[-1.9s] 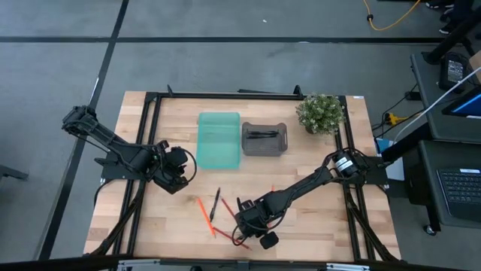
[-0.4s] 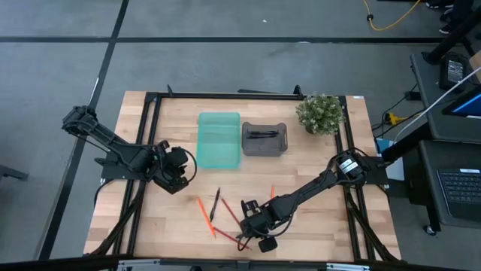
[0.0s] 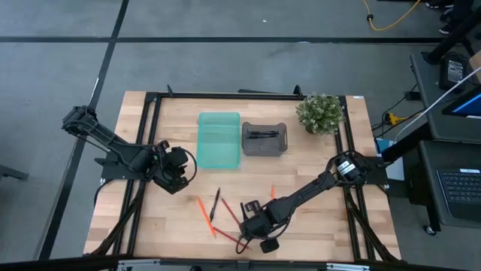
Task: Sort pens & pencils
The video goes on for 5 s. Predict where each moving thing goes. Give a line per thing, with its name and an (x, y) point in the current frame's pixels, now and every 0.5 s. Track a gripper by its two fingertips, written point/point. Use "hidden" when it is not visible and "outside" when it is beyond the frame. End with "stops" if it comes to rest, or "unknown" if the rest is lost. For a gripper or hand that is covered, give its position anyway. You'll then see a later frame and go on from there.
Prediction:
robot's right gripper: (257, 233)/(256, 230) (260, 229)/(259, 227) (258, 225)/(257, 223) (260, 206)/(259, 203) (258, 193)/(257, 191) (262, 176)/(261, 175) (267, 141)/(267, 140) (261, 135)/(261, 133) (263, 140)/(263, 138) stops

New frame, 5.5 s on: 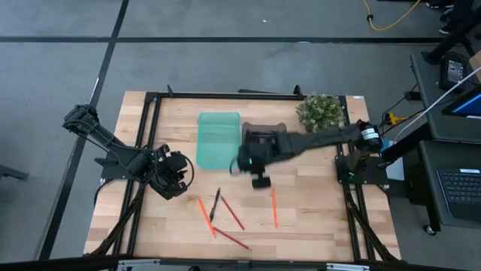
robot's left gripper: (185, 167)/(187, 171) (191, 176)/(193, 181) (207, 185)/(210, 189) (212, 196)/(216, 199) (215, 196)/(219, 199) (215, 200)/(219, 203) (215, 201)/(220, 203) (214, 204)/(218, 206) stops
robot's right gripper: (246, 169)/(245, 164) (253, 212)/(250, 208) (252, 158)/(250, 154) (273, 122)/(275, 117) (281, 133)/(282, 128) (285, 139)/(286, 134) (285, 142)/(286, 137) stops

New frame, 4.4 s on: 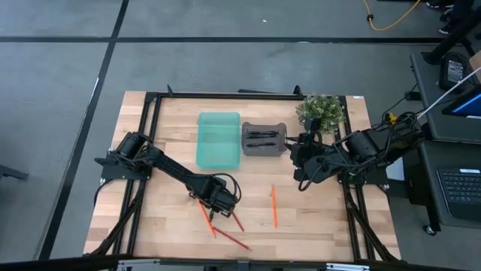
black pen: (214, 204) (213, 204) (216, 195) hidden (237, 178) (235, 170) (225, 169) (220, 169) (222, 164) stops
robot's left gripper: (213, 205)/(216, 207) (215, 205)/(215, 205) (217, 196)/(218, 197) (224, 186)/(225, 187) (234, 180)/(235, 181) (235, 168)/(236, 168) (226, 168)/(226, 168) (222, 165)/(223, 165) (224, 160)/(225, 161) stops
robot's right gripper: (285, 145)/(286, 139) (285, 145)/(286, 139) (286, 145)/(287, 139) (295, 144)/(297, 139) (286, 161)/(286, 156) (274, 158)/(275, 153) (269, 156)/(269, 151) (257, 163)/(257, 158) (244, 164)/(244, 159) (245, 167)/(244, 162) (238, 168)/(236, 163)

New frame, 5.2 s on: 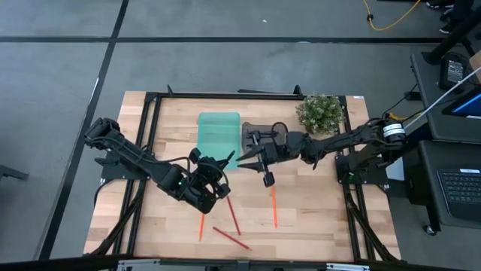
black pen: (225, 164) (225, 165) (225, 165) (225, 165) (225, 165) (225, 165) (225, 165) (225, 163) (235, 150) (254, 132) (259, 134)
robot's left gripper: (227, 161)/(227, 162) (227, 161)/(228, 162) (227, 161)/(228, 162) (228, 162)/(228, 162) (227, 162)/(228, 163) (227, 162)/(228, 163) (227, 162)/(228, 163) (226, 160)/(229, 164) (221, 153)/(224, 157) (213, 144)/(216, 147) (208, 138)/(211, 141)
robot's right gripper: (237, 166)/(236, 161) (237, 162)/(236, 155) (237, 162)/(236, 154) (237, 160)/(235, 152) (229, 160)/(227, 153) (228, 161)/(227, 155) (228, 160)/(227, 158) (228, 161)/(227, 158) (231, 151)/(231, 149) (249, 131)/(249, 129) (257, 133)/(256, 131)

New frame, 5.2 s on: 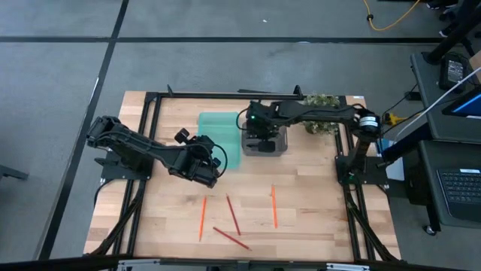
robot's left gripper: (205, 136)/(208, 140) (201, 135)/(205, 138) (201, 132)/(204, 135) (201, 132)/(204, 135) (200, 132)/(204, 134) (195, 134)/(198, 136) (192, 137)/(195, 140) (187, 128)/(190, 132) (187, 127)/(190, 130) stops
robot's right gripper: (256, 136)/(256, 134) (257, 138)/(256, 136) (257, 141)/(256, 139) (256, 143)/(256, 140) (252, 140)/(252, 137) (263, 162)/(263, 159) (280, 185)/(280, 182) (271, 197)/(272, 194) (273, 206)/(275, 204) (268, 210)/(274, 208) (274, 212)/(280, 210)

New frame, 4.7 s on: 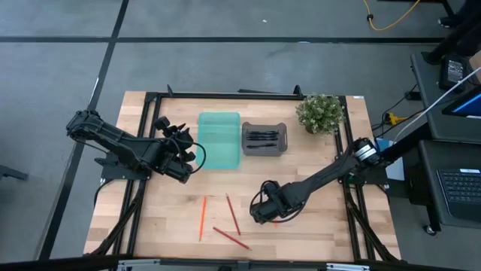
orange pencil: (274, 206) (274, 206) (274, 206) (274, 206) (274, 206) (270, 207) (264, 208) (261, 210) (259, 213) stops
robot's right gripper: (269, 211)/(275, 209) (274, 211)/(280, 209) (273, 206)/(279, 204) (273, 206)/(278, 204) (275, 205)/(275, 205) (273, 205)/(274, 205) (267, 206)/(267, 206) (263, 205)/(265, 204) (254, 215)/(259, 212) (254, 217)/(258, 215) (258, 217)/(262, 215)

